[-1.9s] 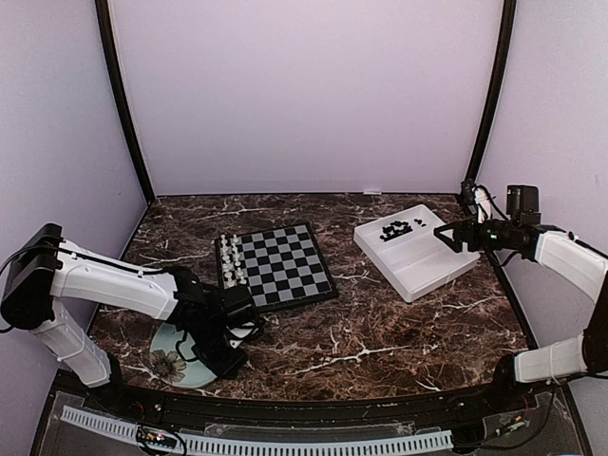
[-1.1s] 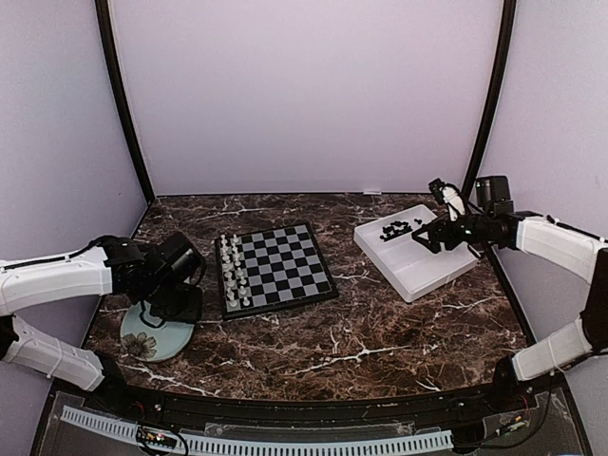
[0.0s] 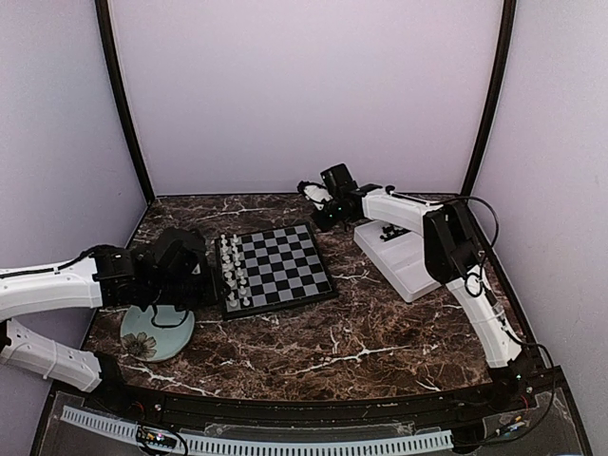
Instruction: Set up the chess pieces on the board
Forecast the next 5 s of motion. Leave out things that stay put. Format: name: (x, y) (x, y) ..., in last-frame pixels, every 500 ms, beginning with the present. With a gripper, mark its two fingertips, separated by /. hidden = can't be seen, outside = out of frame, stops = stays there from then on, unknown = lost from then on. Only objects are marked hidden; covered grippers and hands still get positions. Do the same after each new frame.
chessboard with white pieces: (275, 268) (275, 268) (275, 268) (269, 273) (273, 282) (276, 291) (276, 291) (276, 291) (268, 296) (260, 301) (260, 301)
robot's left gripper: (217, 292)/(229, 289) (187, 254)/(187, 253) (204, 251)/(205, 251) (220, 241)/(220, 241) (241, 239)/(241, 239) (261, 238)/(262, 238) (234, 192)/(238, 190) (204, 223)/(206, 222) (186, 228)/(188, 227) (187, 241)/(191, 240) (188, 245)/(192, 244)
robot's right gripper: (318, 217)/(319, 217) (330, 238)/(330, 237) (331, 262)/(331, 262) (321, 290)/(321, 290) (301, 322)/(301, 321) (298, 329)/(298, 328) (331, 285)/(331, 283) (344, 268)/(345, 268) (333, 303)/(333, 303) (370, 261)/(383, 243) (385, 265)/(399, 253)

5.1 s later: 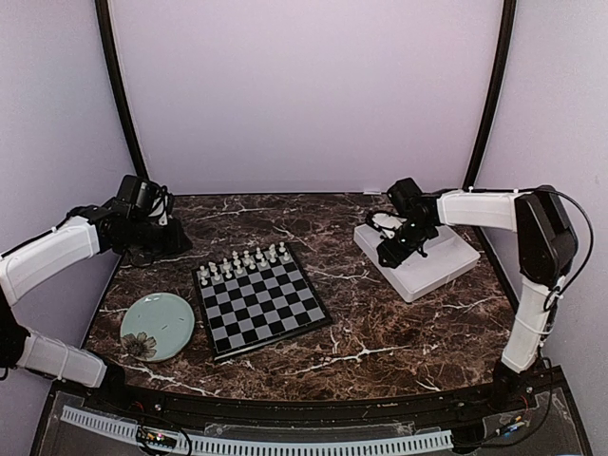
white divided tray: (416, 252) (413, 254) (409, 272) (408, 289) stops
black chess piece: hidden hidden (392, 256) (386, 276) (386, 277) (386, 277) (386, 277) (386, 278) (381, 278) (346, 277) (311, 288)
black chess piece: hidden hidden (378, 262) (373, 283) stops
black chess piece: hidden hidden (382, 255) (374, 275) stops
black chess piece: hidden hidden (387, 251) (380, 271) stops
black chess piece: hidden hidden (378, 250) (371, 268) stops
robot's left gripper: (188, 247)/(192, 246) (189, 250)/(192, 248) (201, 252)/(205, 250) (212, 256)/(216, 255) (218, 261)/(224, 259) (226, 254)/(234, 254) (225, 256)/(232, 256) (226, 258)/(233, 257) (226, 261)/(234, 261) (214, 259)/(221, 260) (182, 246)/(189, 248)
robot's right gripper: (382, 263)/(395, 252) (383, 266)/(385, 265) (399, 305)/(400, 304) (409, 330)/(409, 329) (407, 307)/(408, 288) (393, 271)/(399, 258) (390, 270)/(395, 259) (387, 275)/(390, 266) (387, 275)/(388, 273) (362, 258)/(363, 256) (307, 290)/(307, 288)

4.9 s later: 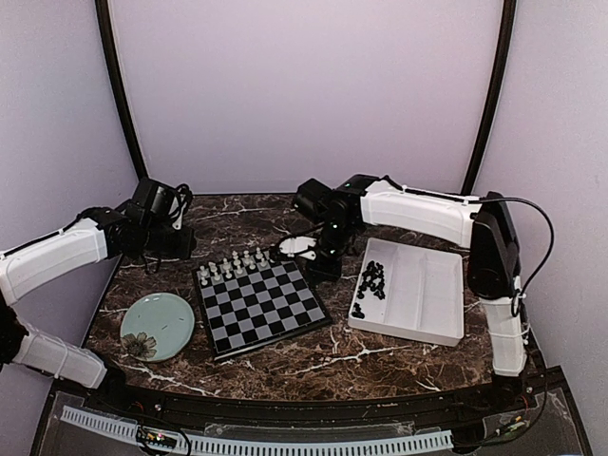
black chess piece: (313, 284) (305, 304) (303, 314) stops
black chess piece: (372, 283) (372, 283) (372, 283) (372, 283) (372, 283) (372, 283) (372, 283) (372, 283) (372, 283) (372, 282) (362, 275)
robot's left gripper: (188, 243)/(195, 244) (170, 244)/(178, 244) (171, 244)/(179, 245) (172, 244)/(179, 245) (172, 245)/(180, 246) (173, 246)/(181, 247) (174, 247)/(184, 248) stops
robot's right gripper: (313, 283)/(313, 282) (301, 305)/(301, 304) (301, 312)/(301, 310) (302, 314)/(302, 313) (302, 316)/(302, 312) (300, 318)/(300, 309) (346, 260)/(350, 252) (373, 284)/(377, 277) (371, 287)/(375, 280) (373, 285)/(374, 283) (369, 272)/(370, 270)

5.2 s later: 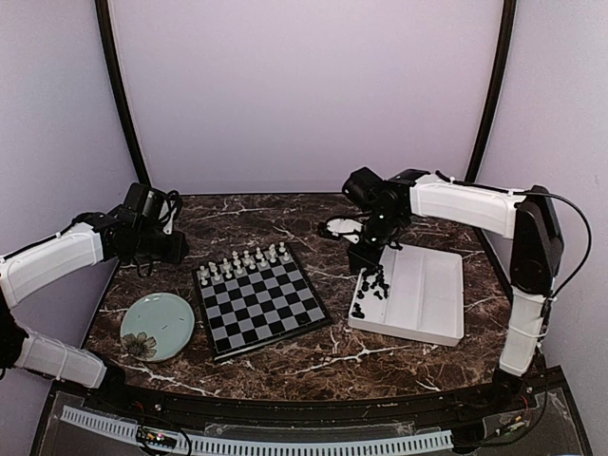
black chess piece: (354, 270) (313, 291) (310, 297) (310, 301) stops
black chess piece: (378, 277) (378, 277) (378, 277) (378, 277) (378, 277) (378, 277) (378, 277) (378, 277) (378, 277) (369, 274) (336, 270)
robot's right gripper: (352, 268)/(353, 266) (312, 293)/(313, 291) (310, 299)/(311, 297) (307, 301)/(308, 299) (307, 303)/(308, 297) (320, 288)/(322, 280) (384, 278)/(387, 272) (381, 280)/(385, 273) (382, 281)/(384, 278) (380, 272)/(381, 270) (337, 266)/(338, 264)

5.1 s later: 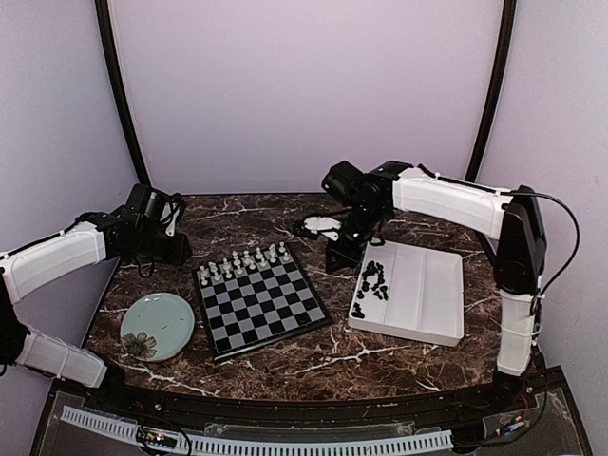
black chess piece: (331, 270) (296, 304) stops
black chess piece: (380, 273) (380, 273) (380, 273) (380, 273) (380, 273) (380, 273) (380, 273) (370, 272) (333, 268) (300, 277) (284, 309)
robot's right gripper: (328, 270)/(329, 268) (295, 304)/(295, 302) (296, 307)/(296, 304) (294, 308)/(295, 301) (322, 277)/(324, 270) (381, 263)/(385, 259) (380, 272)/(384, 268) (382, 269)/(383, 267) (358, 248)/(360, 245) (292, 282)/(292, 279) (280, 312)/(280, 309)

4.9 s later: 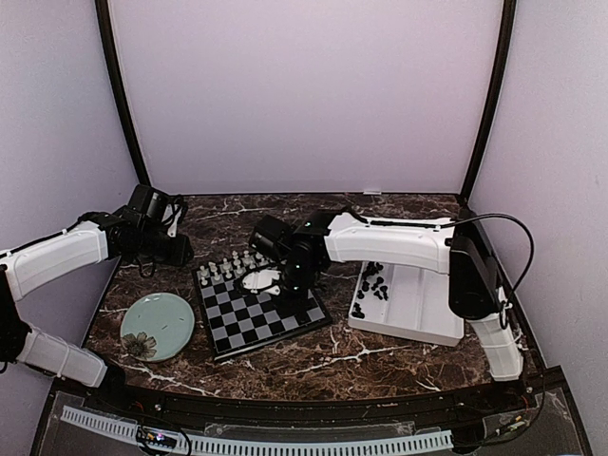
black chess piece: (371, 270) (371, 270) (371, 270) (371, 270) (371, 270) (371, 270) (371, 270) (371, 270) (376, 257) (343, 254) (293, 280)
robot's left gripper: (182, 253)/(192, 255) (182, 253)/(192, 255) (182, 253)/(192, 255) (182, 253)/(192, 255) (182, 253)/(192, 255) (183, 254)/(193, 255) (202, 237)/(213, 239) (207, 238)/(217, 240) (208, 238)/(217, 240) (212, 240)/(221, 243) (205, 231)/(214, 235)
robot's right gripper: (282, 312)/(282, 309) (282, 314)/(282, 311) (285, 313)/(285, 309) (283, 310)/(285, 301) (341, 257)/(344, 251) (373, 262)/(378, 256) (372, 270)/(377, 264) (372, 270)/(375, 266) (375, 263)/(377, 262) (353, 255)/(354, 253) (285, 282)/(286, 279)

